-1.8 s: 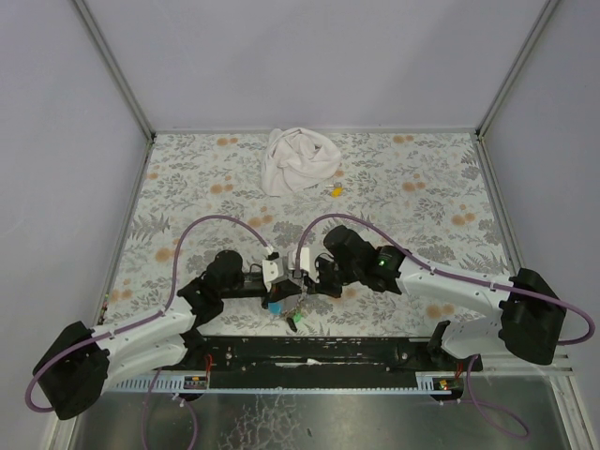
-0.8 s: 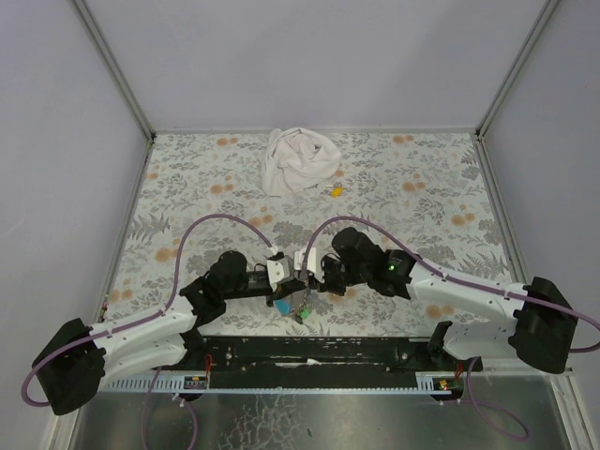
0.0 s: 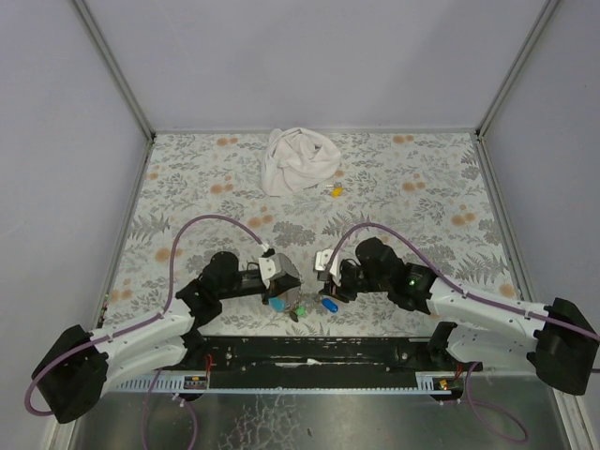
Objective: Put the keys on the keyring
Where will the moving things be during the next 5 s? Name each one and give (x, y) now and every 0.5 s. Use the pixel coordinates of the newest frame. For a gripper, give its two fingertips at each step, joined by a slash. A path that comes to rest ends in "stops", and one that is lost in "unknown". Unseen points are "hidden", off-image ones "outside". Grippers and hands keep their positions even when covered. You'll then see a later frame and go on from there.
key with blue tag: (326, 304) (326, 304) (326, 304) (326, 304) (325, 302) (324, 302) (323, 302) (322, 294) (321, 286) (337, 292) (338, 297)
robot's left gripper: (301, 283)/(302, 283) (297, 273)/(297, 273) (295, 270)/(295, 270) (295, 270)/(295, 271) (295, 271)/(295, 271) (295, 271)/(295, 271) (296, 272)/(296, 272) (296, 273)/(296, 273) (296, 278)/(296, 278) (296, 277)/(296, 277) (294, 272)/(294, 272)
robot's right gripper: (319, 292)/(321, 280) (322, 298)/(329, 286) (327, 301)/(330, 294) (330, 303)/(332, 299) (324, 304)/(326, 298) (323, 305)/(324, 300) (321, 302)/(321, 300) (320, 300)/(320, 300) (316, 283)/(316, 283) (332, 284)/(332, 284) (342, 292)/(342, 292)

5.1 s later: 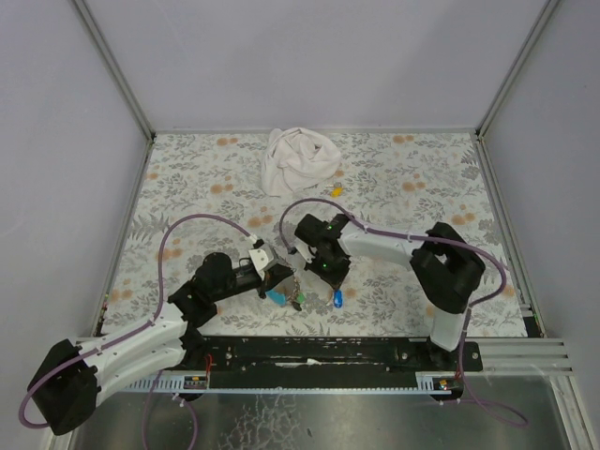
key with blue tag: (337, 298) (331, 286) (331, 286) (330, 286) (331, 287) (331, 288) (330, 287) (330, 287) (329, 285) stops
robot's right gripper: (337, 288)/(337, 288) (323, 281)/(327, 275) (326, 280)/(331, 272) (331, 282)/(335, 277) (328, 282)/(332, 276) (326, 278)/(330, 273) (327, 280)/(331, 276) (326, 278)/(329, 275) (323, 277)/(327, 273) (324, 276)/(325, 275) (326, 273)/(326, 273)

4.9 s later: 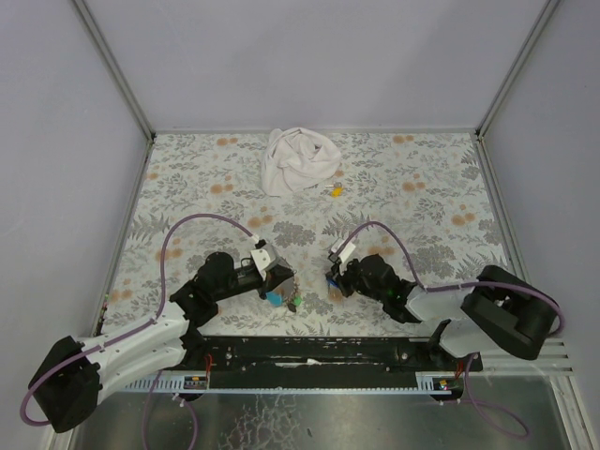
key with blue tag: (331, 282) (324, 273) (320, 287) (314, 289) stops
robot's left gripper: (295, 273)/(295, 274) (299, 282)/(299, 282) (301, 290)/(301, 290) stops
robot's right gripper: (327, 274)/(327, 274) (321, 267)/(321, 267) (318, 283)/(318, 283) (312, 289)/(312, 289) stops

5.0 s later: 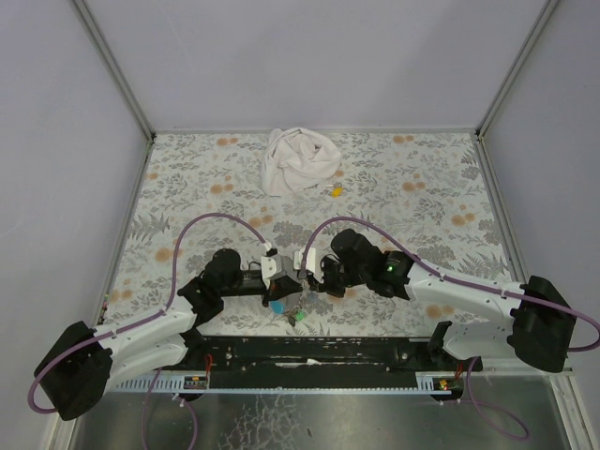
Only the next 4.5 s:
robot's left gripper: (304, 289)/(304, 289) (304, 290)/(304, 290) (304, 290)/(304, 290) (305, 293)/(305, 293) (306, 293)/(306, 293) (307, 292)/(307, 292) (307, 289)/(307, 289) (305, 288)/(305, 288) (302, 278)/(302, 278) (300, 271)/(300, 271)

